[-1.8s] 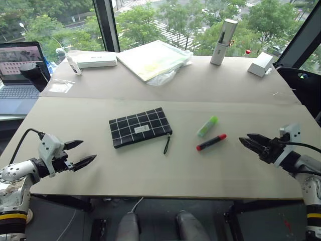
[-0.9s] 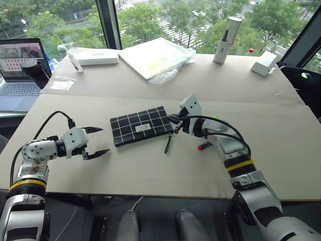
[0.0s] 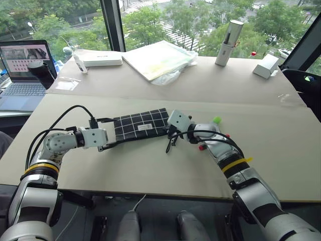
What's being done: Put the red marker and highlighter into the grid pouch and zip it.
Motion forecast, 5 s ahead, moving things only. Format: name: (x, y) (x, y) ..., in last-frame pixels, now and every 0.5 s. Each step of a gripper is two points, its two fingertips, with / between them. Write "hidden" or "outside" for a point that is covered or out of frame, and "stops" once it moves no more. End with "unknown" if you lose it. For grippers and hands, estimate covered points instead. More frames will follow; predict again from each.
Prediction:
black grid pouch: (142, 125) (144, 125) (144, 125) (144, 124) (144, 124) (142, 111) (144, 111) (145, 111) (145, 110) (147, 111) (152, 113)
left gripper: (118, 120)/(123, 142) (122, 118)/(126, 140) (131, 120)/(134, 140) (135, 133)/(136, 135) (133, 134)/(134, 136) (130, 122)/(131, 124) (133, 124)/(134, 126) (135, 124)/(136, 126) (136, 123)/(137, 125) (138, 122)/(139, 124) (141, 120)/(142, 122)
right gripper: (164, 130)/(167, 124) (164, 130)/(167, 124) (164, 130)/(167, 124) (166, 129)/(170, 122) (166, 103)/(175, 98) (175, 124)/(184, 119) (170, 118)/(179, 115) (169, 118)/(174, 116) (162, 119)/(165, 117) (147, 125)/(149, 123) (152, 135)/(156, 130)

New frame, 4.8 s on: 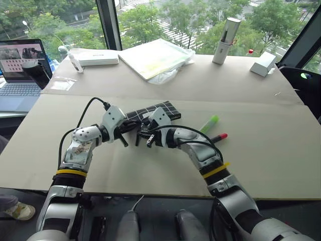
black grid pouch: (151, 114) (154, 112) (157, 112) (157, 112) (156, 112) (156, 111) (157, 111) (160, 111) (159, 111) (162, 109) (162, 110)
red and black marker: (212, 142) (212, 142) (213, 142) (214, 142) (215, 143) (209, 132) (195, 108) (194, 105) (197, 107) (194, 110) (198, 108)
left gripper: (140, 121)/(141, 123) (143, 119)/(144, 121) (146, 120)/(147, 122) (146, 120)/(147, 122) (145, 119)/(146, 121) (145, 119)/(146, 121) (146, 118)/(147, 120) (149, 116)/(150, 118) (149, 116)/(150, 118) (151, 114)/(152, 116) (152, 114)/(153, 116)
right gripper: (138, 132)/(140, 131) (178, 141)/(182, 131) (213, 145)/(213, 132) (216, 143)/(215, 133) (215, 146)/(214, 139) (208, 135)/(208, 129) (191, 111)/(192, 104) (187, 107)/(188, 102) (195, 110)/(196, 104) (191, 113)/(192, 107) (196, 111)/(197, 105)

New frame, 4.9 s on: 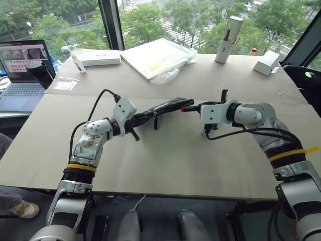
red and black marker: (199, 108) (196, 106) (194, 108) (188, 109) (179, 110) hidden hidden hidden hidden hidden hidden
right gripper: (197, 111)/(198, 105) (192, 109)/(193, 104) (190, 111)/(191, 105) (183, 112)/(184, 106) (174, 114)/(175, 106) (177, 116)/(180, 102) (189, 121)/(191, 105) (206, 133)/(204, 119) (205, 135)/(203, 124) (204, 137)/(200, 129) (199, 136)/(196, 129)

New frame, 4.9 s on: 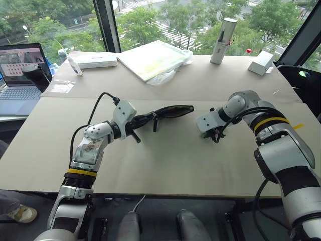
black grid pouch: (162, 113) (166, 114) (168, 114) (168, 113) (167, 114) (167, 114) (167, 113) (167, 112) (167, 114) stops
green highlighter: (208, 127) (193, 125) (174, 130) (164, 123) (165, 118) (168, 116) hidden hidden hidden hidden hidden
right gripper: (203, 138)/(200, 131) (183, 130)/(182, 121) (163, 141)/(160, 129) (152, 133)/(149, 121) (155, 127)/(153, 115) (161, 122)/(159, 110) (165, 117)/(165, 102) (169, 112)/(170, 93) (168, 110)/(171, 99) (168, 132)/(171, 127) (161, 136)/(168, 125)

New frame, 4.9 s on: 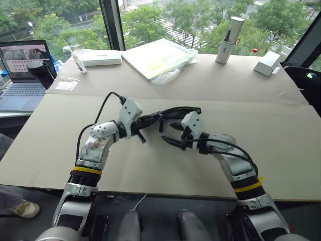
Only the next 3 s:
black grid pouch: (169, 114) (169, 114) (169, 114) (171, 114) (171, 114) (180, 127) (187, 138)
left gripper: (157, 116)/(159, 118) (157, 116)/(159, 118) (157, 116)/(159, 118) (158, 118)/(159, 121) (158, 119)/(159, 121) (166, 128)/(167, 135) (174, 136)/(176, 150)
right gripper: (161, 137)/(169, 125) (159, 134)/(164, 127) (156, 132)/(158, 130) (201, 118)/(203, 116) (203, 136)/(213, 127) (215, 152)/(227, 141) (229, 161)/(241, 149)

